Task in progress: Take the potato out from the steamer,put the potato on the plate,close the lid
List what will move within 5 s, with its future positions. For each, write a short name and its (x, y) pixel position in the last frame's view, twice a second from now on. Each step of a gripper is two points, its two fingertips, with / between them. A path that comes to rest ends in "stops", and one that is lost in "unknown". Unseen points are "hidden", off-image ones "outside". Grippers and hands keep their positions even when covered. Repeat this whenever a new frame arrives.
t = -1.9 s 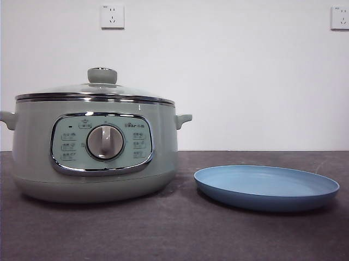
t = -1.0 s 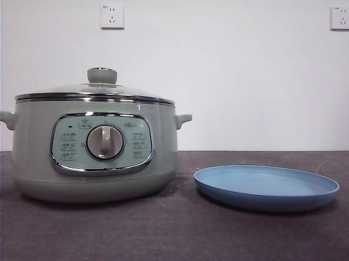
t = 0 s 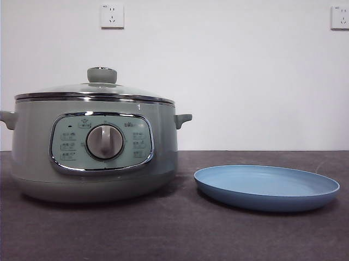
glass steamer lid with knob: (95, 90) (95, 90) (95, 90) (95, 90) (95, 90) (92, 72) (90, 4) hidden hidden hidden hidden
left gripper: outside (76, 27)/(110, 2) (83, 37)/(119, 21) (85, 69)/(122, 62) (89, 83)/(120, 82) (90, 76)/(117, 76) outside outside outside outside outside
right gripper: outside outside outside outside outside outside outside outside (81, 72)/(129, 93) (78, 93)/(124, 109) (76, 130)/(114, 140)

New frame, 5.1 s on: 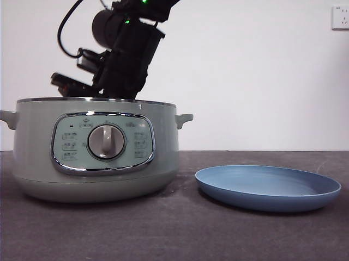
glass steamer lid with knob: hidden hidden hidden hidden hidden hidden hidden hidden (92, 70) (96, 87) (96, 90)
orange-brown potato: hidden (121, 54) hidden (281, 97) (273, 166) (270, 175) (272, 175) stops
left gripper: outside outside outside outside outside outside outside outside (89, 55)/(115, 54) (94, 81)/(120, 79) (93, 81)/(120, 80)
right gripper: (76, 139)/(112, 147) (100, 59)/(135, 66) outside (259, 108)/(297, 105) (249, 177)/(288, 174) (243, 168)/(285, 168) (249, 87)/(293, 99) (267, 6)/(311, 27) (273, 0)/(315, 20) stops

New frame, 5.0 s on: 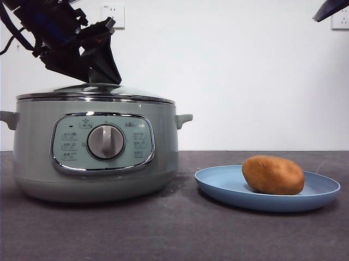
left gripper: (93, 83)/(120, 83) (90, 43)/(121, 32) outside outside outside outside outside outside outside outside outside
right gripper: (273, 0)/(315, 20) (265, 0)/(308, 17) (234, 0)/(274, 2) outside outside outside outside outside outside outside outside

